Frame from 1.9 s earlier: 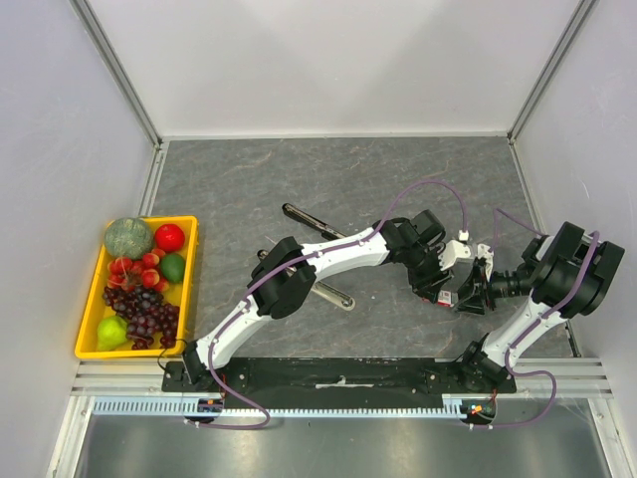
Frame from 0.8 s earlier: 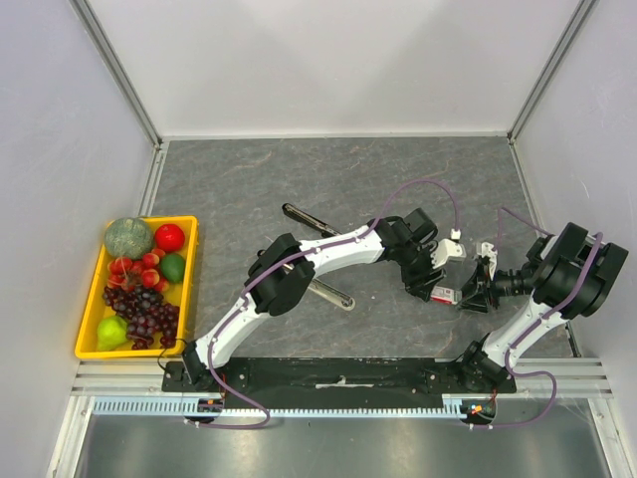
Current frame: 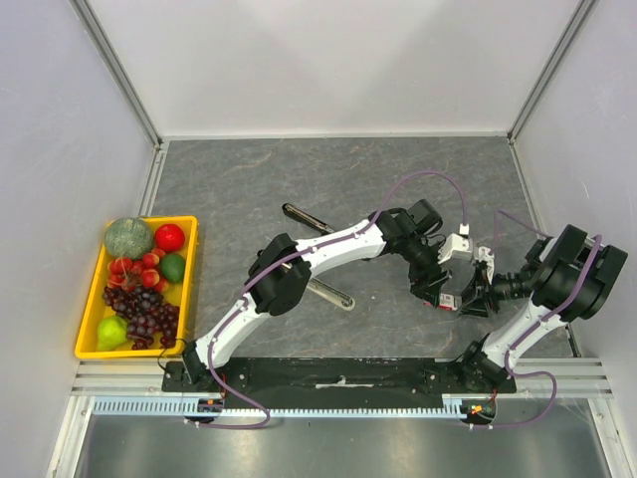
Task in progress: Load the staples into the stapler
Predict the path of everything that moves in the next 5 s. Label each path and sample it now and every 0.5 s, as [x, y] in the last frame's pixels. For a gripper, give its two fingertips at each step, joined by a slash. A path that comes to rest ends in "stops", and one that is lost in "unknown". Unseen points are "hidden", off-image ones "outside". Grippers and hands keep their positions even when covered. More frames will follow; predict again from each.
small red and white staple box: [445, 301] [444, 303] [444, 302] [445, 301] [445, 301] [446, 300] [447, 299] [445, 292] [438, 284] stops
robot's left gripper: [439, 284]/[438, 306] [434, 288]/[433, 309] [432, 292]/[431, 309] [431, 295]/[431, 307] [430, 295]/[430, 306] [429, 292]/[429, 304] [429, 293]/[428, 304] [426, 287]/[426, 299] [415, 275]/[418, 290] [409, 273]/[414, 289] [402, 285]/[407, 302]
robot's right gripper: [455, 310]/[456, 300] [454, 312]/[454, 302] [453, 312]/[454, 302] [454, 310]/[454, 300] [455, 308]/[456, 299] [458, 308]/[459, 298] [459, 308]/[460, 299] [459, 317]/[461, 294] [475, 295]/[480, 274] [470, 279]/[480, 265] [463, 271]/[472, 262]

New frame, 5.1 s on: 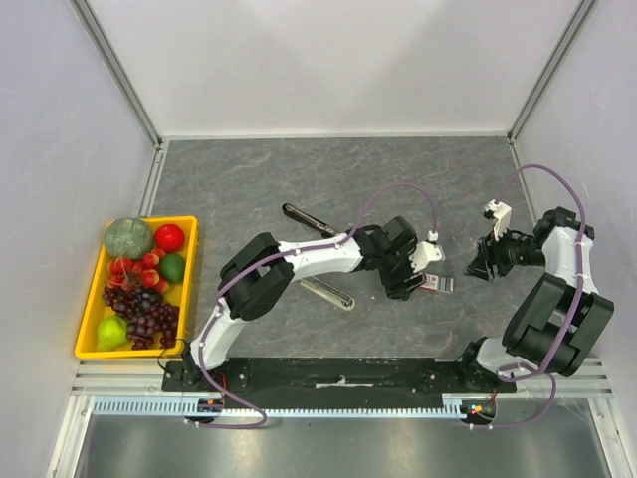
robot's left gripper: [402, 278]/[408, 298] [417, 259]/[423, 280] [412, 280]/[415, 299] [398, 289]/[403, 307] [363, 254]/[372, 275] [345, 243]/[356, 264] [342, 246]/[353, 267] stops
robot's right gripper: [463, 270]/[473, 261] [468, 270]/[478, 261] [470, 270]/[479, 262] [449, 274]/[456, 266] [440, 278]/[447, 270] stops

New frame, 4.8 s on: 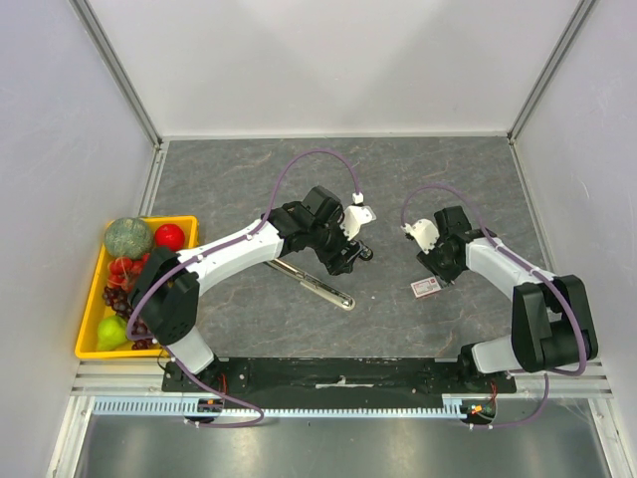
robot's left gripper: [340, 249]/[352, 270] [342, 249]/[353, 269] [348, 252]/[358, 274] [384, 268]/[392, 292] [400, 266]/[410, 294] [412, 274]/[423, 303] [414, 274]/[423, 301] [417, 281]/[422, 298] [412, 282]/[419, 302] [419, 276]/[428, 302] [422, 285]/[426, 299]

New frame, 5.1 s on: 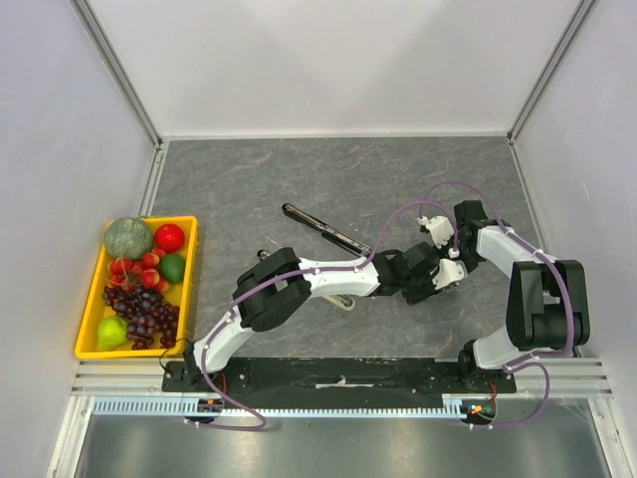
robot's left gripper: [422, 286]/[426, 299] [417, 288]/[421, 300] [411, 290]/[415, 302] [406, 289]/[411, 306] [402, 284]/[410, 310] [400, 277]/[410, 309] [375, 263]/[387, 295] [354, 252]/[368, 282] [349, 252]/[364, 282] [347, 250]/[362, 280] [345, 248]/[361, 278]

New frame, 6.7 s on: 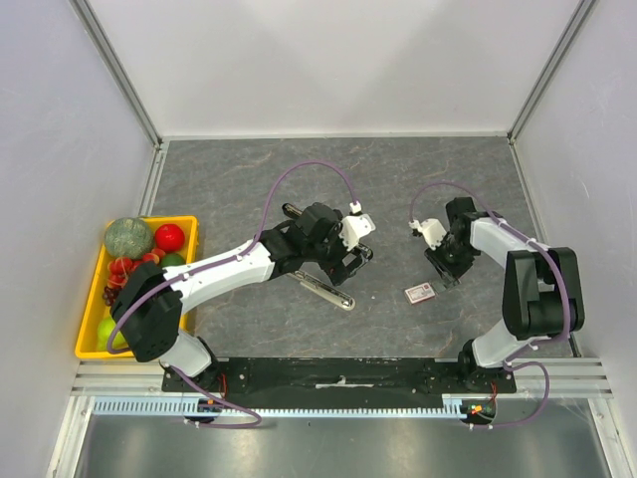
robot's right gripper: [445, 284]/[450, 280] [435, 265]/[439, 260] [436, 272]/[441, 264] [437, 271]/[441, 265] [437, 272]/[441, 265] [440, 270]/[444, 263] stops

